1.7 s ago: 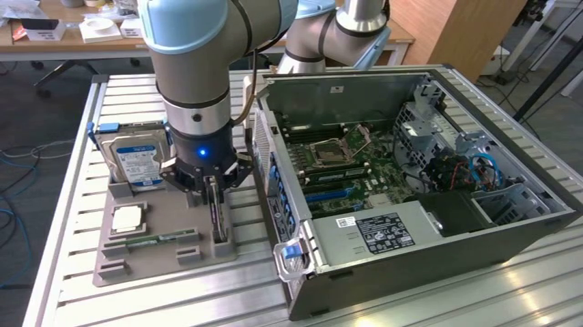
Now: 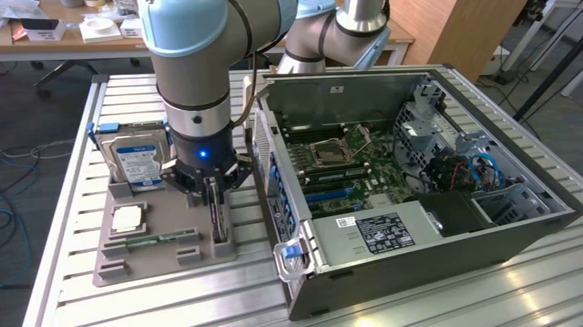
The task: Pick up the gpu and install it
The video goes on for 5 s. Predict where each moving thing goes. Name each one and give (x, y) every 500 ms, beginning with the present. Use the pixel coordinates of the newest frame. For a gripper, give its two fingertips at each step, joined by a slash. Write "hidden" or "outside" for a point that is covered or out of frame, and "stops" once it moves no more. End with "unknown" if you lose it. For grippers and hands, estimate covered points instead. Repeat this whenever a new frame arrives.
graphics card: (216, 210) (216, 210) (215, 210) (215, 210) (215, 210) (215, 210) (215, 210) (215, 208) (215, 204) (213, 197) (212, 190)
gripper: (220, 200)/(206, 202) (220, 200)/(206, 202) (218, 201)/(208, 202) (218, 201)/(208, 202) (218, 201)/(208, 202) (218, 201)/(208, 202) (218, 200)/(208, 202) (218, 199)/(208, 200) (217, 195)/(207, 196) (217, 189)/(206, 190) (216, 182)/(205, 184)

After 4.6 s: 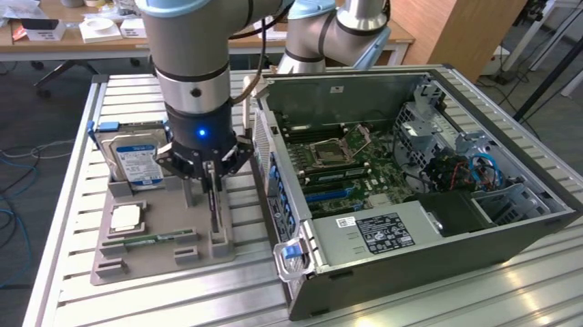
graphics card: (213, 196) (212, 188) (211, 180) (210, 171) (208, 161) (207, 150) (206, 138) (205, 128) (204, 119) (202, 109) (210, 107)
gripper: (217, 188)/(206, 189) (216, 181)/(205, 182) (215, 173)/(204, 175) (214, 163)/(203, 165) (213, 153)/(201, 154) (212, 141)/(200, 142) (211, 130)/(198, 131) (210, 120)/(197, 121) (209, 111)/(196, 112) (209, 104)/(195, 105) (209, 103)/(195, 104)

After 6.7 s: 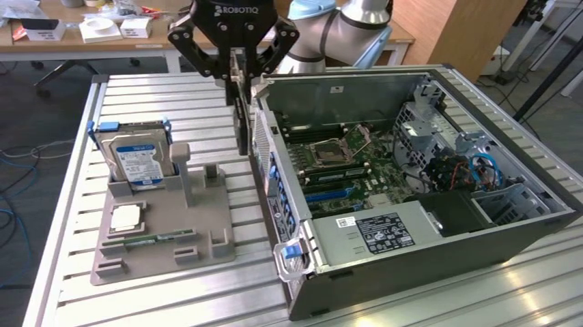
graphics card: (240, 105) (256, 105) (272, 105) (288, 105) (303, 104) (318, 103) (333, 103) (348, 102) (362, 102) (375, 101) (386, 101)
gripper: (242, 101)/(229, 101) (255, 99)/(242, 100) (269, 98)/(257, 99) (286, 97)/(273, 98) (301, 96)/(290, 97) (317, 95)/(306, 96) (332, 94)/(321, 95) (347, 93)/(336, 94) (361, 93)/(351, 93) (375, 92)/(365, 92) (388, 91)/(378, 92)

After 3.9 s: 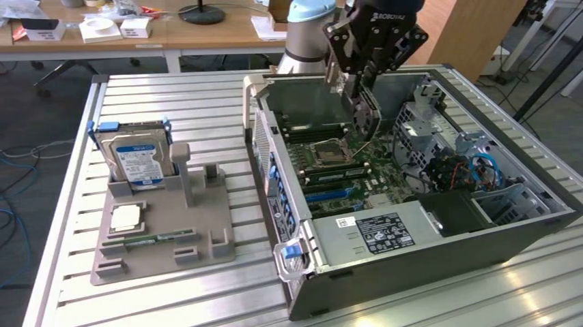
graphics card: (360, 102) (373, 101) (385, 101) (389, 101) (392, 102) (395, 103) (394, 105) (394, 107) (393, 109) stops
gripper: (358, 93)/(348, 93) (372, 92)/(362, 93) (386, 91)/(375, 92) (397, 90)/(387, 91) (398, 90)/(388, 91) (397, 93)/(388, 94) (396, 96)/(387, 97) (396, 98)/(387, 99) (395, 100)/(386, 101) (395, 102)/(385, 103) (393, 105)/(384, 106)

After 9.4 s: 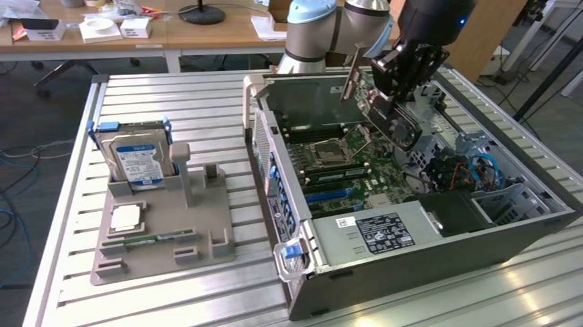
graphics card: (387, 113) (386, 112) (385, 112) (384, 112) (383, 112) (381, 112) (380, 113) (379, 114) stops

